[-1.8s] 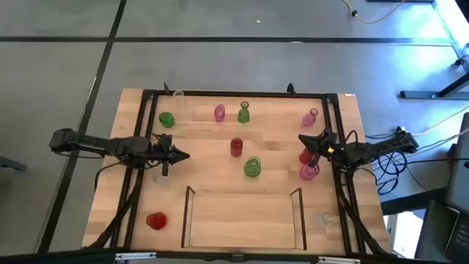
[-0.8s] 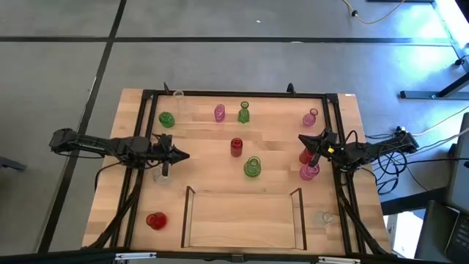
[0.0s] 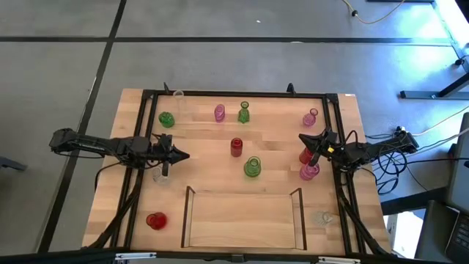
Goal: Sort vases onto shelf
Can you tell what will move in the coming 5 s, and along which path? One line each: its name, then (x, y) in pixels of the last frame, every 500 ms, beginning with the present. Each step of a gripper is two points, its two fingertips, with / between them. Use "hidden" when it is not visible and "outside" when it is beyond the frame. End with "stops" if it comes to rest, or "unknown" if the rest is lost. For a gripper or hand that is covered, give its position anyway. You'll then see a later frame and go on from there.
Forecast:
robot's left gripper: (191, 157)/(190, 157) (191, 157)/(190, 157) (191, 157)/(191, 157) (191, 157)/(191, 157) (191, 150)/(191, 151) (186, 134)/(186, 134) (148, 108)/(148, 108) (159, 89)/(160, 90) (169, 81)/(176, 87) (169, 77)/(175, 81) (169, 82)/(174, 85)
robot's right gripper: (299, 136)/(299, 136) (299, 136)/(299, 136) (302, 132)/(302, 132) (312, 125)/(312, 124) (322, 114)/(322, 114) (324, 116)/(324, 116) (351, 96)/(351, 96) (329, 80)/(332, 75) (295, 83)/(302, 76) (281, 89)/(287, 82) (279, 92)/(285, 84)

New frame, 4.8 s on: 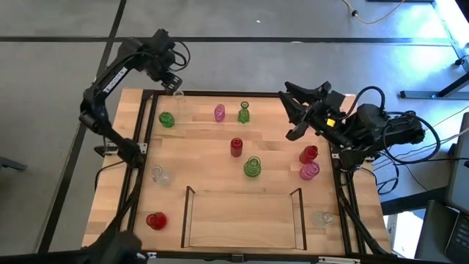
tall clear glass vase: (181, 105) (181, 105) (181, 105) (181, 105) (181, 105) (182, 106) (184, 116) (191, 156) (206, 184) (207, 188) (205, 196)
robot's left gripper: (165, 81)/(171, 85) (171, 87)/(176, 90) (172, 89)/(177, 92) (175, 92)/(180, 95) (173, 99)/(177, 101) (175, 99)/(175, 100) (175, 105)/(175, 106) (184, 150)/(184, 150) (205, 182)/(205, 182) (203, 182)/(203, 183) (201, 193)/(201, 194)

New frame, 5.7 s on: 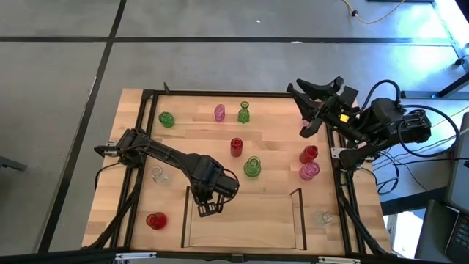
round clear glass vase: (160, 176) (160, 176) (160, 176) (160, 176) (160, 176) (160, 176) (164, 178) (166, 179) (166, 179) (169, 177) (173, 175)
robot's left gripper: (200, 195)/(201, 199) (204, 194)/(205, 197) (209, 183)/(210, 186) (175, 155)/(177, 156) (149, 166)/(151, 167) (150, 168)/(152, 169) (153, 170)/(155, 171) (157, 168)/(159, 169) (158, 169)/(163, 171) (160, 176)/(165, 178) (159, 178)/(160, 178)

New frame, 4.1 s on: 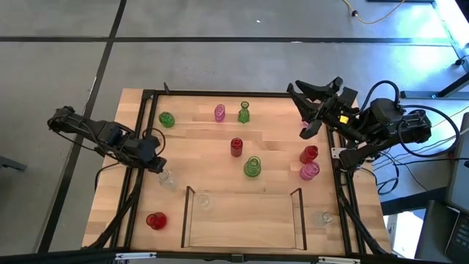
round clear glass vase: (166, 179) (170, 177) (174, 175) (177, 172) (191, 203) (202, 226) (206, 231) (208, 228) (209, 227) (208, 224) (208, 221)
robot's left gripper: (158, 170)/(163, 172) (160, 176)/(164, 178) (157, 174)/(158, 175) (169, 168)/(170, 169) (182, 199)/(182, 201) (197, 228)/(197, 229) (205, 226)/(206, 228) (202, 224)/(203, 226) (204, 226)/(204, 227) (203, 220)/(204, 222) (205, 220)/(206, 221)
robot's right gripper: (290, 91)/(295, 83) (290, 91)/(295, 83) (287, 93)/(292, 85) (277, 99)/(283, 90) (275, 101)/(281, 93) (275, 103)/(280, 94) (274, 106)/(279, 98) (281, 103)/(286, 94) (282, 103)/(287, 95) (280, 107)/(285, 98) (279, 110)/(283, 101)

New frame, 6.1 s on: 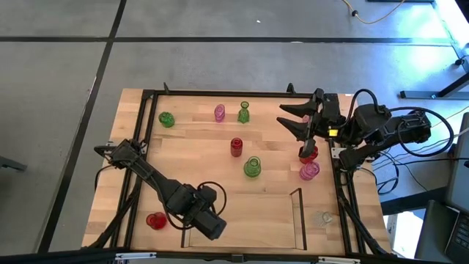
robot's left gripper: (203, 220)/(205, 221) (202, 219)/(205, 222) (199, 218)/(203, 220) (191, 196)/(193, 197) (188, 160)/(188, 160) (162, 130)/(162, 130) (160, 133)/(160, 133) (158, 133)/(158, 133) (158, 132)/(158, 132) stops
robot's right gripper: (277, 118)/(280, 108) (277, 118)/(280, 108) (277, 118)/(280, 108) (275, 133)/(275, 123) (239, 177)/(237, 169) (230, 199)/(229, 192) (225, 225)/(225, 221) (222, 228)/(222, 228) (219, 234)/(219, 234) (217, 235)/(217, 235) (213, 232)/(213, 232)

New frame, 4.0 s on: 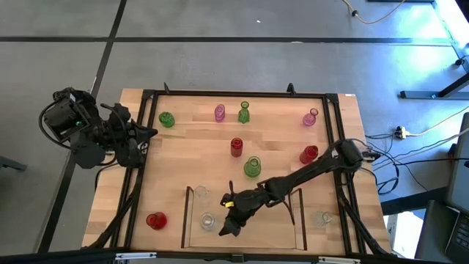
round clear glass vase: (209, 221) (209, 221) (208, 221) (207, 219) (205, 217) (204, 217) (203, 216) stops
robot's right gripper: (219, 234)/(219, 234) (217, 235)/(217, 235) (213, 232)/(213, 232) (211, 228)/(211, 228) (219, 229)/(219, 229) (220, 222)/(220, 222) (216, 216)/(216, 216) (214, 218)/(214, 218) (212, 216)/(212, 216) (219, 206)/(219, 206) (256, 157)/(256, 157)

